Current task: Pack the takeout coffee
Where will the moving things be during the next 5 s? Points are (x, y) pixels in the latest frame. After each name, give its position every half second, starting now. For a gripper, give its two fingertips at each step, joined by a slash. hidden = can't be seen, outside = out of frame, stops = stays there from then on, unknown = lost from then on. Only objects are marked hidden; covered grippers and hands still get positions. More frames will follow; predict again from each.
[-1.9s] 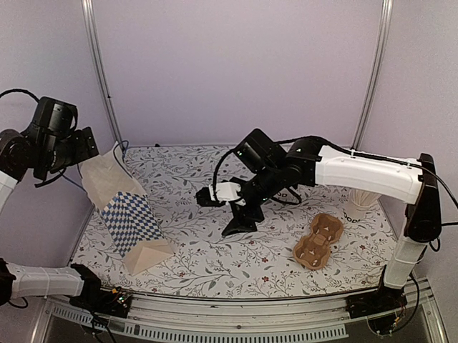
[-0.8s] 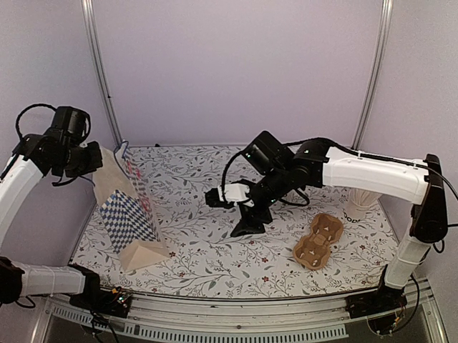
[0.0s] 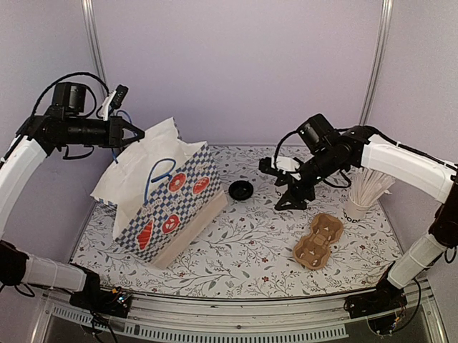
blue checkered paper bag: (163, 194) (185, 205) (192, 210) stops
brown cardboard cup carrier: (318, 241) (318, 241) (318, 241) (312, 241) (308, 236) stops
robot's left gripper: (144, 135)/(144, 135) (178, 150)/(178, 150) (186, 138)/(192, 140) (173, 116)/(179, 121) (160, 110)/(168, 117) (157, 113)/(166, 121) (158, 117)/(167, 124) (160, 121)/(169, 128) (160, 123)/(169, 130) (157, 121)/(167, 128) (148, 118)/(159, 124)
robot's right gripper: (277, 208)/(278, 185) (311, 232)/(310, 211) (316, 241)/(312, 229) (300, 248)/(297, 241) (286, 235)/(283, 226) (309, 238)/(307, 223) (311, 240)/(309, 225) (311, 240)/(310, 226) (312, 241)/(311, 230) (304, 220)/(303, 210) (309, 231)/(308, 221)

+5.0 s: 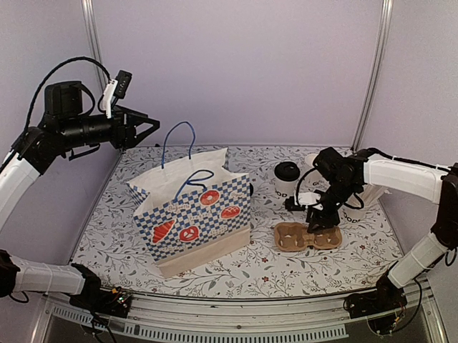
blue checkered paper bag: (192, 212) (192, 212) (192, 212) (192, 212) (192, 212) (192, 212) (192, 212) (198, 213) (216, 221) (229, 229) (232, 232)
brown cardboard cup carrier: (308, 236) (308, 236) (308, 237) (307, 233) (302, 213) (284, 140) (258, 119) (224, 121) (211, 150) (208, 179) (225, 196)
robot's left gripper: (148, 118)/(159, 125) (149, 121)/(160, 128) (150, 123)/(162, 130) (151, 127)/(163, 134) (150, 129)/(162, 135) (144, 147)/(158, 153) (160, 167)/(168, 170) (180, 171)/(181, 171) (194, 173)/(194, 173) (211, 181)/(211, 181) (208, 176)/(213, 180)
robot's right gripper: (309, 231)/(308, 221) (308, 236)/(306, 226) (308, 242)/(307, 230) (305, 243)/(304, 233) (300, 220)/(299, 210) (283, 143)/(283, 132) (263, 121)/(262, 109) (227, 131)/(224, 118) (208, 157)/(203, 144) (212, 189)/(207, 177) (227, 205)/(223, 194)

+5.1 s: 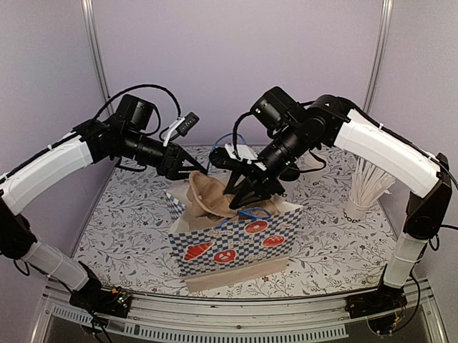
blue checkered paper bag: (233, 232) (236, 234) (242, 232) (250, 230) (251, 232) (250, 231) (247, 231) (246, 233) (246, 233) (246, 232) (241, 230)
brown cardboard cup carrier: (229, 201) (235, 197) (240, 208) (247, 227) (250, 244) (250, 256) (247, 257) (246, 257) (246, 257) (246, 257) (241, 253)
robot's left gripper: (199, 167)/(205, 173) (169, 151)/(177, 157) (160, 155)/(169, 160) (159, 160)/(167, 164) (160, 163)/(168, 168) (160, 166)/(168, 170) (161, 168)/(169, 172) (173, 153)/(180, 157) (212, 153)/(218, 163) (236, 176)/(240, 183) (219, 192)/(219, 192)
robot's right gripper: (231, 207)/(227, 197) (234, 204)/(231, 193) (240, 216)/(237, 206) (252, 240)/(248, 229) (256, 248)/(253, 238) (260, 261)/(257, 250) (258, 265)/(252, 244) (255, 249)/(243, 217) (271, 220)/(254, 181) (301, 188)/(287, 144) (305, 168)/(307, 138)

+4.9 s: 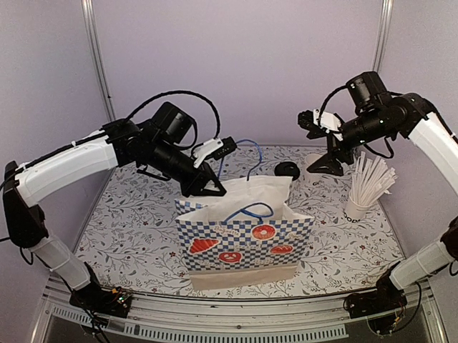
blue checkered paper bag: (243, 232) (228, 215) (229, 220) (250, 243) (255, 255) (247, 233) (223, 206) (217, 205) stops
brown cardboard cup carrier: (243, 256) (230, 233) (228, 232) (240, 244) (245, 248) (239, 242) (223, 235) (220, 236) stops
robot's left gripper: (224, 193)/(224, 193) (200, 179)/(201, 180) (212, 188)/(212, 189) (236, 223)/(242, 239) (235, 232)/(243, 254) (217, 198)/(231, 220) (193, 169)/(209, 184) (185, 161)/(204, 178) (179, 158)/(198, 174) (179, 160)/(198, 175) (174, 158)/(194, 173)
robot's right gripper: (309, 170)/(309, 137) (294, 171)/(302, 147) (296, 178)/(304, 154) (297, 182)/(306, 158) (296, 183)/(305, 159) (295, 179)/(304, 157) (286, 171)/(296, 152) (279, 172)/(292, 155) (280, 174)/(294, 159) (282, 175)/(294, 162) (283, 175)/(293, 165)

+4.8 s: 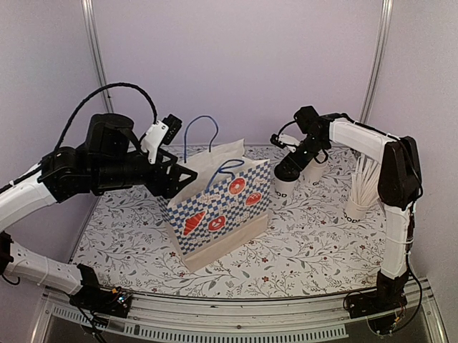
white coffee cup with black lid: (286, 180) (297, 192) (304, 207) (305, 216) stops
robot's left gripper: (176, 160)/(195, 175) (172, 154)/(191, 168) (162, 149)/(183, 161) (158, 153)/(179, 165) (158, 153)/(180, 165) (159, 153)/(180, 167) (156, 153)/(178, 166) (155, 154)/(177, 168) stops
robot's right gripper: (283, 175)/(293, 164) (292, 181)/(301, 170) (306, 207)/(314, 193) (303, 214)/(312, 198) (300, 195)/(307, 173) (308, 202)/(300, 177) (311, 216)/(299, 193) (312, 217)/(300, 195) (311, 215)/(299, 192) (310, 220)/(299, 199) (309, 220)/(300, 200)

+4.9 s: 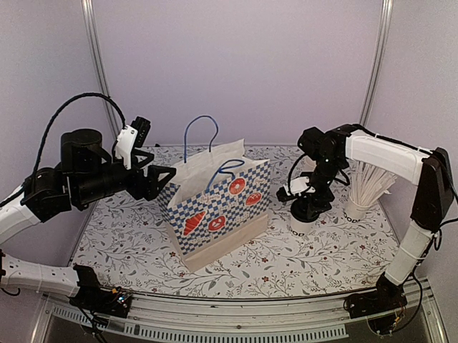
blue checkered paper bag: (215, 205) (215, 205) (215, 205) (215, 205) (216, 205) (217, 207) (224, 217) (240, 212) (245, 214) (250, 221) (254, 227)
brown cardboard cup carrier: (220, 236) (220, 236) (220, 236) (220, 236) (220, 236) (220, 236) (226, 241) (238, 232) (242, 232) (245, 236) (248, 239)
white coffee cup with black lid: (303, 217) (305, 217) (302, 173) (288, 123) (252, 119) (230, 152) (233, 179) (249, 200) (262, 203) hidden hidden
robot's left gripper: (153, 157)/(175, 171) (153, 157)/(174, 171) (146, 140)/(171, 151) (157, 146)/(175, 150) (172, 155)/(184, 158) (190, 164)/(190, 164) (206, 175)/(206, 175) (217, 171)/(217, 171) (221, 169)/(223, 174) (187, 117)/(199, 134) (209, 164)/(222, 171)
robot's right gripper: (308, 218)/(300, 199) (309, 219)/(302, 201) (310, 190)/(305, 168) (299, 132)/(301, 107) (267, 128)/(266, 99) (241, 157)/(238, 129) (241, 186)/(235, 155) (258, 207)/(249, 177) (265, 214)/(255, 186) (283, 229)/(270, 201) (296, 252)/(280, 226)

